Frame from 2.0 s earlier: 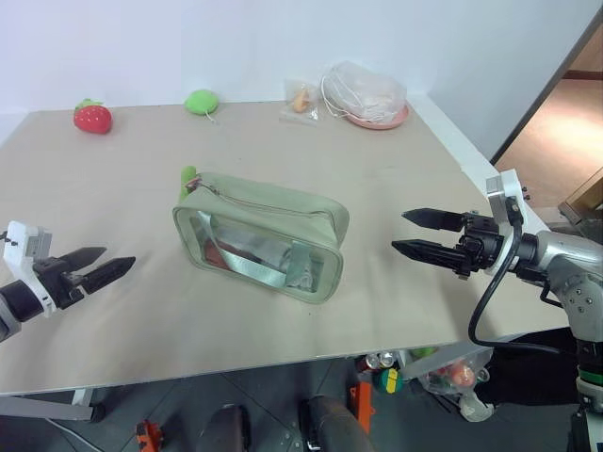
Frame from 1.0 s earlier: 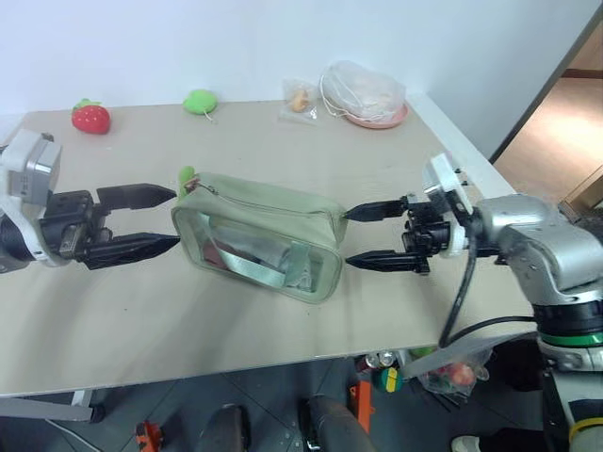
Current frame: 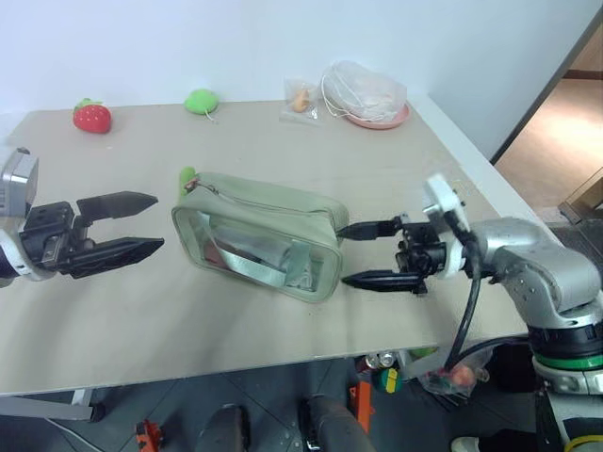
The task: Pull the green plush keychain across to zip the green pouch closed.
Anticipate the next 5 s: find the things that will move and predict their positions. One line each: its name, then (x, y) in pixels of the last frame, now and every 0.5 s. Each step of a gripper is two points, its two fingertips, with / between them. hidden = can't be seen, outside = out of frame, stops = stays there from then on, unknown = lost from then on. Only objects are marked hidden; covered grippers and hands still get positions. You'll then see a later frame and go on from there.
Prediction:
green pouch with clear window: (260, 236) (260, 235) (256, 234) (240, 264) (241, 249) (242, 235) (243, 234) (243, 236) stops
green plush ring keychain: (188, 186) (188, 186) (174, 201) (134, 266) (144, 241) (153, 215) (155, 211) (155, 212) (156, 211) (159, 212) (163, 154)
left gripper: (158, 200)/(165, 241) (170, 209)/(175, 253) (144, 182)/(152, 214) (122, 202)/(130, 214) (123, 212)/(133, 231) (124, 222)/(135, 248) (112, 216)/(124, 239) (132, 213)/(146, 230) (148, 207)/(154, 217) (155, 213)/(157, 218) (156, 147)/(160, 151)
right gripper: (336, 234)/(341, 280) (311, 233)/(311, 273) (323, 231)/(320, 241) (315, 237)/(311, 244) (312, 229)/(309, 235) (310, 220)/(308, 226) (312, 227)/(310, 233) (313, 235)/(311, 241) (312, 240)/(309, 248) stops

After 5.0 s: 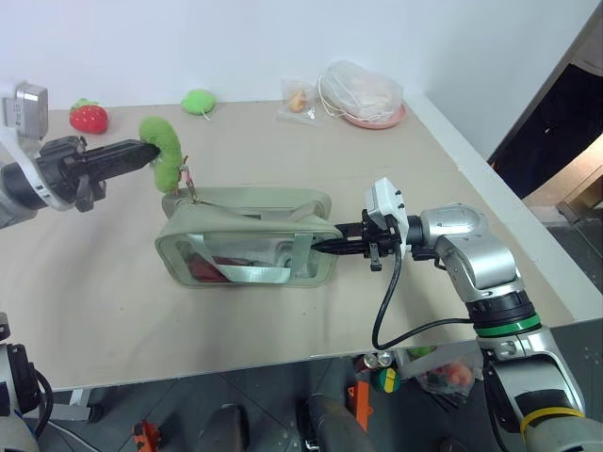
green pouch with clear window: (247, 237) (247, 237) (247, 237) (247, 238) (248, 238) (251, 241) (255, 243) (259, 246) stops
green plush ring keychain: (163, 154) (198, 180) (220, 196) (220, 196) (221, 197) (225, 199) (229, 201) (235, 203) (236, 205) (236, 210) (302, 196)
left gripper: (156, 147)/(160, 151) (174, 153)/(182, 169) (166, 155)/(173, 179) (170, 203)/(176, 228) (175, 238)/(181, 259) (179, 242)/(184, 257) (183, 246)/(188, 254) (187, 250)/(191, 252) (188, 251)/(192, 255) stops
right gripper: (313, 239)/(311, 247) (313, 239)/(310, 247) (313, 240)/(310, 248) (313, 241)/(311, 249) (313, 242)/(311, 250) (309, 210)/(306, 231) (305, 177)/(301, 212) (282, 156)/(276, 202) (245, 174)/(244, 221) (240, 190)/(239, 203) (310, 180)/(307, 190)

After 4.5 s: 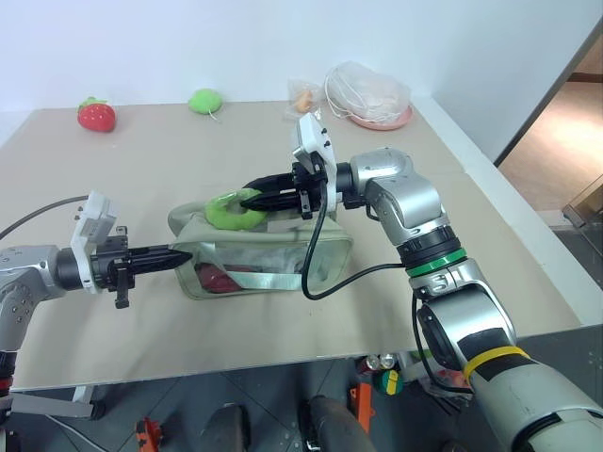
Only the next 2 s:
green plush ring keychain: (236, 210) (302, 196) (368, 183) (374, 211) (359, 222)
left gripper: (189, 252)/(193, 256) (192, 254)/(195, 257) (194, 255)/(197, 259) (188, 248)/(196, 255) (181, 234)/(191, 246)
right gripper: (240, 190)/(239, 203) (310, 180)/(307, 190) (379, 169)/(375, 176) (387, 197)/(381, 207) (379, 202)/(368, 218)

